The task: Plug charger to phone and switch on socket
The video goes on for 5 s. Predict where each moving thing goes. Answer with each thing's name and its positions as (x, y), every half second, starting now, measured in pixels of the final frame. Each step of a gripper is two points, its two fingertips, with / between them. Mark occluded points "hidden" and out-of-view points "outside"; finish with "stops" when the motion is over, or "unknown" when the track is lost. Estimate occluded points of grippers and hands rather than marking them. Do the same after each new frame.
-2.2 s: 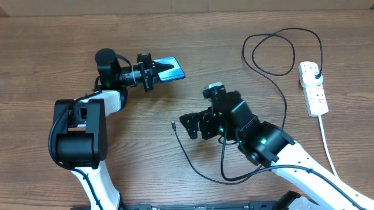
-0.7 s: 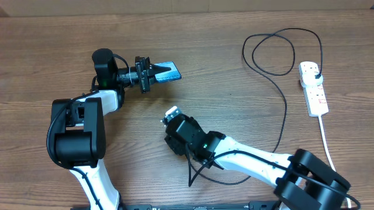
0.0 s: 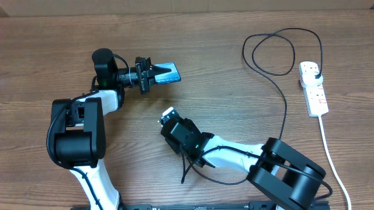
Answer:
Galaxy smartphone with blue screen: (165, 73) (165, 73) (165, 73) (166, 72) (165, 71) (165, 71) (165, 71) (165, 71) (165, 70) (167, 69) (173, 68)
robot's left gripper: (170, 73)/(170, 72) (170, 73)/(170, 72) (170, 72)/(170, 72) (170, 71)/(170, 70) (170, 70)/(170, 70) (170, 70)/(170, 70) (170, 70)/(170, 70) (170, 70)/(170, 70) (170, 70)/(170, 70) (170, 67)/(170, 66) (172, 64)/(172, 64)
robot's right gripper: (171, 134)/(181, 126) (175, 129)/(176, 129) (187, 128)/(187, 128) (186, 119)/(195, 116) (180, 132)/(198, 120) (181, 127)/(195, 118) (188, 120)/(198, 115) (191, 122)/(191, 122) (191, 131)/(191, 131) (186, 122)/(186, 122) (183, 115)/(183, 115)

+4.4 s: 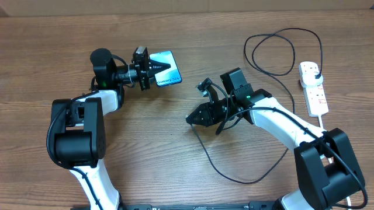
Galaxy smartphone with blue screen: (165, 69) (172, 68) (178, 68) (177, 66) (178, 65) stops
black charger cable: (266, 96) (265, 94) (264, 92) (264, 90) stops
robot's left gripper: (170, 68)/(170, 67) (170, 64)/(170, 64) (182, 68)/(182, 67) (182, 65)/(182, 65) (184, 65)/(184, 65) stops
robot's right gripper: (188, 121)/(188, 121) (182, 119)/(182, 119) (183, 108)/(183, 108) (185, 99)/(185, 99) (185, 95)/(185, 95) (187, 93)/(187, 93) stops

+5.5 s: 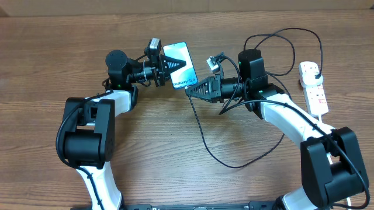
robot's right gripper: (188, 92)/(188, 92) (188, 92)/(188, 92) (188, 91)/(188, 91) (188, 90)/(188, 90) (188, 87)/(188, 87) (188, 87)/(188, 87) (188, 87)/(188, 87) (188, 86)/(188, 86) (188, 85)/(188, 85) (188, 82)/(188, 82) (188, 82)/(188, 82)

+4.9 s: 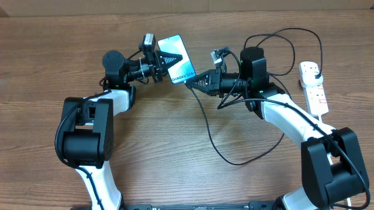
Galaxy smartphone with blue screen: (177, 59) (175, 57) (175, 55) (171, 57) (162, 56) (153, 54) (153, 54) (153, 54) (153, 54) (154, 56) (155, 57)
robot's left gripper: (182, 59)/(182, 59) (181, 57)/(181, 56) (181, 55)/(181, 55) (182, 61)/(182, 60) (160, 53)/(160, 53) (157, 53)/(157, 52) (157, 53)/(157, 52) (157, 52)/(157, 52) (157, 52)/(157, 52) (158, 54)/(158, 54) (161, 56)/(161, 55)
robot's right gripper: (188, 82)/(188, 82) (186, 80)/(186, 80) (185, 78)/(185, 78) (189, 74)/(195, 76) (175, 102)/(188, 97) (176, 106)/(192, 98) (176, 106)/(189, 100) (173, 108)/(182, 102) (182, 109)/(182, 109) (187, 95)/(187, 95) (172, 105)/(191, 95)

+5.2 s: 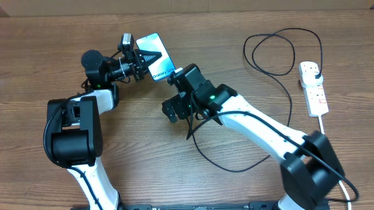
Galaxy smartphone with blue screen: (156, 57) (152, 56) (152, 56) (152, 56) (152, 56) (158, 57) (169, 58) (171, 56) (174, 54) (175, 55) (176, 57)
robot's left gripper: (160, 56)/(160, 55) (157, 55)/(157, 54) (157, 55)/(157, 54) (157, 55)/(157, 54) (157, 55)/(157, 54) (158, 55)/(158, 55) (179, 59)/(179, 59) (180, 59)/(180, 58) (180, 54)/(180, 54) (180, 53)/(180, 53) (181, 57)/(181, 57)
robot's right gripper: (167, 110)/(189, 96) (172, 110)/(191, 98) (176, 108)/(188, 102) (183, 106)/(186, 104) (185, 112)/(185, 112) (196, 93)/(196, 93) (198, 99)/(198, 99) (192, 97)/(192, 97) (186, 92)/(186, 92) (193, 95)/(193, 95) (192, 95)/(192, 95)

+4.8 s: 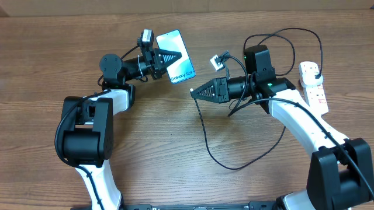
robot's left gripper: (181, 57)/(181, 57) (181, 57)/(181, 57) (185, 61)/(185, 61) (187, 62)/(187, 62) (186, 62)/(186, 61) (186, 61)/(186, 61) (186, 61)/(186, 61) (186, 61)/(186, 61) (186, 61)/(186, 61) (185, 59)/(185, 59) (184, 59)/(184, 58)
robot's right gripper: (193, 95)/(193, 95) (189, 94)/(189, 94) (189, 92)/(189, 92) (188, 92)/(188, 92) (188, 94)/(188, 94) (188, 93)/(188, 93) (188, 92)/(188, 92) (188, 92)/(188, 92) (188, 91)/(188, 91) (188, 88)/(188, 88) (188, 86)/(188, 86)

